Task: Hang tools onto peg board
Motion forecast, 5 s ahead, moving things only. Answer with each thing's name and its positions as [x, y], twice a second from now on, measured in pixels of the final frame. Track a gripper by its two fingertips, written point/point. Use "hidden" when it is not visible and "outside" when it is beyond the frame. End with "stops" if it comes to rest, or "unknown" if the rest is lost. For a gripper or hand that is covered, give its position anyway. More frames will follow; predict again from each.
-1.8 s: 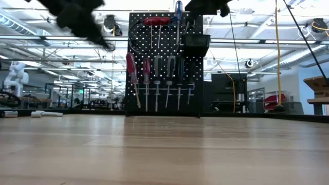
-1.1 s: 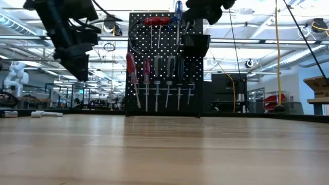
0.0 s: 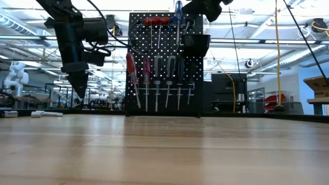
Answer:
silver ratchet wrench: [49, 114] [49, 114] [49, 114] [52, 113] [58, 111] [65, 110] [80, 92] [108, 51] [125, 22] [126, 15] hidden
clear safety glasses: [138, 37] [138, 37] [138, 37] [138, 37] [138, 37] [138, 37] [135, 50] [126, 84] [99, 106] [66, 110] [66, 110]
robot's left gripper: [83, 97]/[83, 98] [72, 98]/[77, 99] [50, 100]/[54, 102] [48, 109]/[52, 112] [50, 116]/[54, 118] [53, 118]/[54, 118] [96, 98]/[97, 97] [137, 37]/[136, 34] [127, 22]/[124, 18] outside outside
robot's right gripper: outside/[182, 10] [182, 10]/[180, 20] [181, 14]/[178, 24] [181, 14]/[178, 24] [181, 14]/[179, 24] [181, 15]/[178, 24] [181, 15]/[179, 24] [183, 19]/[181, 28] [184, 19]/[182, 29] [183, 18]/[181, 27] [175, 15]/[174, 24]

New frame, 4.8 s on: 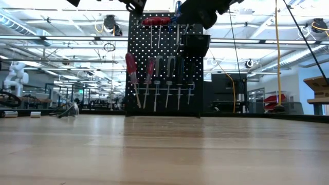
silver ratchet wrench: hidden hidden hidden hidden [150, 1] [152, 1] hidden hidden hidden hidden [170, 3]
robot's left gripper: outside outside outside outside outside outside outside outside outside outside [157, 5]/outside
robot's right gripper: [179, 11]/[177, 21] [170, 28]/[169, 36] [167, 23]/[167, 32] [161, 9]/[161, 19] outside outside outside outside outside outside outside

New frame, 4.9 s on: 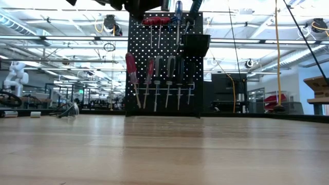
silver ratchet wrench: [166, 3] [188, 5] [193, 17] [194, 30] hidden hidden hidden hidden hidden hidden hidden
robot's left gripper: outside [133, 39]/[132, 37] [135, 44]/[134, 43] [136, 46]/[135, 45] [135, 46]/[134, 46] [114, 64]/[113, 65] [67, 76]/[71, 78] [63, 81]/[68, 83] [69, 85]/[75, 87] [25, 110]/[31, 114] [34, 114]/[38, 118]
robot's right gripper: outside outside [190, 8]/[191, 8] [190, 15]/[191, 15] [189, 16]/[193, 17] [187, 8]/[192, 9] [189, 3]/[188, 10] [192, 4]/[191, 10] stops

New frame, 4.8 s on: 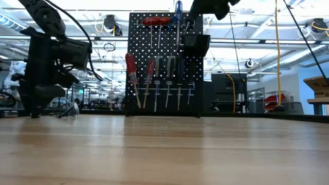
small silver socket: [36, 115] [39, 115] [42, 115] [46, 112] [78, 68] [108, 15] [137, 3] hidden hidden hidden hidden
robot's left gripper: [31, 114]/[36, 117] [39, 115]/[43, 118] [41, 116]/[43, 117] [44, 115]/[45, 116] [88, 85]/[88, 82] outside outside outside outside outside outside
robot's right gripper: [193, 6]/[192, 12] [193, 6]/[192, 12] [193, 6]/[192, 12] [193, 6]/[192, 12] [192, 4]/[191, 11] [182, 17]/[181, 23] outside/[173, 7] outside outside outside outside

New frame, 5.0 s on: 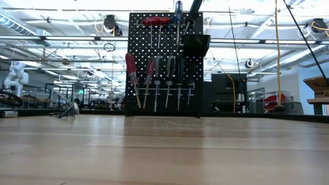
robot's left gripper: outside outside outside outside outside outside outside [131, 42]/[130, 40] [124, 48]/[123, 48] [124, 48]/[123, 48] [75, 71]/[76, 67]
robot's right gripper: outside outside outside outside outside outside outside outside [188, 27]/[190, 27] [186, 29]/[194, 31] outside

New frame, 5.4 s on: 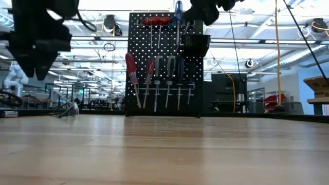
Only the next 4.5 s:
large silver socket: [10, 114] [10, 114] [10, 114] [10, 114] [10, 114] [8, 114] [5, 114] [1, 115] stops
robot's left gripper: [33, 77]/[43, 80] [29, 92]/[39, 95] [36, 96]/[41, 102] [29, 97]/[34, 102] [17, 108]/[21, 114] [11, 114]/[16, 118] [10, 115]/[15, 119] [19, 103]/[25, 105] [8, 103]/[13, 105] outside
robot's right gripper: [190, 4]/[184, 17] outside/[175, 1] outside/[176, 7] outside/[176, 8] outside/[177, 9] [186, 6]/[180, 16] stops

